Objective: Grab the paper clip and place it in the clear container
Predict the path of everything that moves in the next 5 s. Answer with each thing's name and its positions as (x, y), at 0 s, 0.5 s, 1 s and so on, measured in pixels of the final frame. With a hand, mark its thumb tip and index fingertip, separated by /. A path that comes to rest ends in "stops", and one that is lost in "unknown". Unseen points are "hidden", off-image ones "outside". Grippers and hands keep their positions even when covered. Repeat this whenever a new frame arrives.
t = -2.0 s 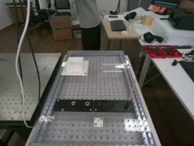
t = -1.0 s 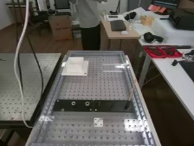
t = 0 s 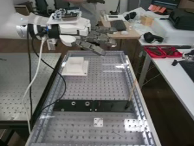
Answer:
white and grey robot hand: (116, 30)/(116, 44) (117, 58)/(113, 76) (120, 74)/(115, 95) (123, 84)/(118, 108) (125, 95)/(119, 118) (126, 96)/(120, 120) (127, 97)/(120, 121) (127, 97)/(121, 121) (128, 98)/(122, 122) (129, 99)/(123, 123) (130, 101)/(124, 124)
human hand, in black glove on the left: (102, 1)/(105, 2) (102, 9)/(104, 12) (105, 15)/(107, 18) (106, 19)/(108, 22) (107, 22)/(109, 25) (107, 23)/(109, 26) (108, 23)/(109, 26) (108, 24)/(110, 27) (108, 24)/(110, 27) (109, 25)/(111, 28) (109, 26)/(111, 29)

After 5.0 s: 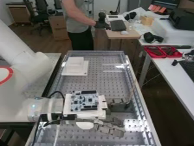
white and grey robot hand: (130, 101)/(124, 124) (129, 103)/(122, 125) (129, 103)/(122, 126) (129, 98)/(122, 122) (120, 52)/(117, 71) (110, 18)/(114, 32) (118, 26)/(121, 40) (125, 35)/(126, 48) (127, 48)/(125, 58) (128, 39)/(127, 51) (124, 16)/(125, 28)
human hand, in black glove on the left: (109, 26)/(111, 29) (109, 27)/(110, 30) (109, 27)/(110, 30) (109, 20)/(111, 23) (106, 6)/(108, 8) (107, 0)/(109, 2) (111, 7)/(113, 9) (114, 13)/(116, 14) (112, 15)/(114, 17) (109, 4)/(112, 6) outside
human hand, bare on the right: outside outside outside outside outside outside outside outside outside (109, 21)/(113, 22) (112, 23)/(117, 24)

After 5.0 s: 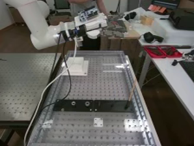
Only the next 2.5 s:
white and grey robot hand: (124, 16)/(125, 28) (118, 15)/(118, 27) (118, 16)/(117, 28) (119, 15)/(117, 27) (119, 14)/(117, 26) (118, 16)/(116, 27)

